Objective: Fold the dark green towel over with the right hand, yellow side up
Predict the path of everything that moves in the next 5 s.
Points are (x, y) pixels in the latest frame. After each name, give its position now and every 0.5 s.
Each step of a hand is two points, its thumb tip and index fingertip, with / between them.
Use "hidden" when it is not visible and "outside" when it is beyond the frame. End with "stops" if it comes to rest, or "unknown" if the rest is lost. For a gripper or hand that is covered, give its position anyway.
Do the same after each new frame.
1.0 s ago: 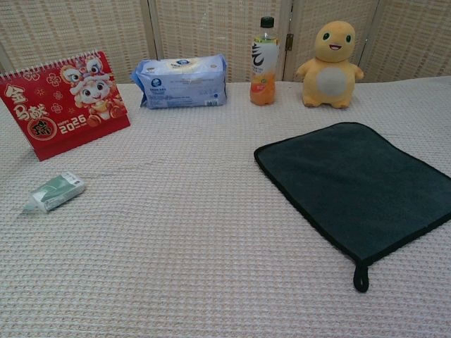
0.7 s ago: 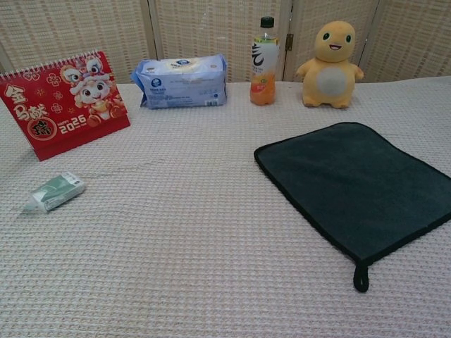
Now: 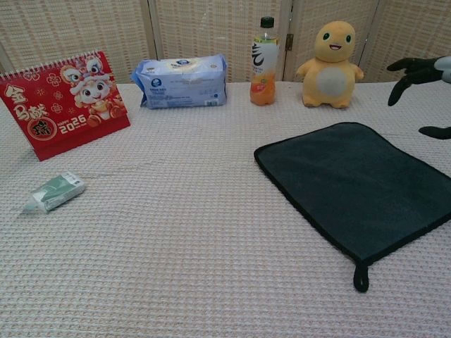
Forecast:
dark green and yellow towel: (359, 185) (359, 185) (359, 185) (359, 185) (360, 185) (361, 184) (365, 187) (383, 198) (387, 202) (387, 206) (386, 206)
right robot hand: (420, 130)/(390, 104) (340, 125)/(326, 114) (305, 139)/(296, 130) (292, 143)/(285, 135) (292, 145)/(288, 138) (302, 143)/(299, 138) (324, 151)/(320, 147) (405, 192)/(400, 187) (416, 220)/(412, 213) (402, 236)/(397, 227) (405, 239)/(396, 230)

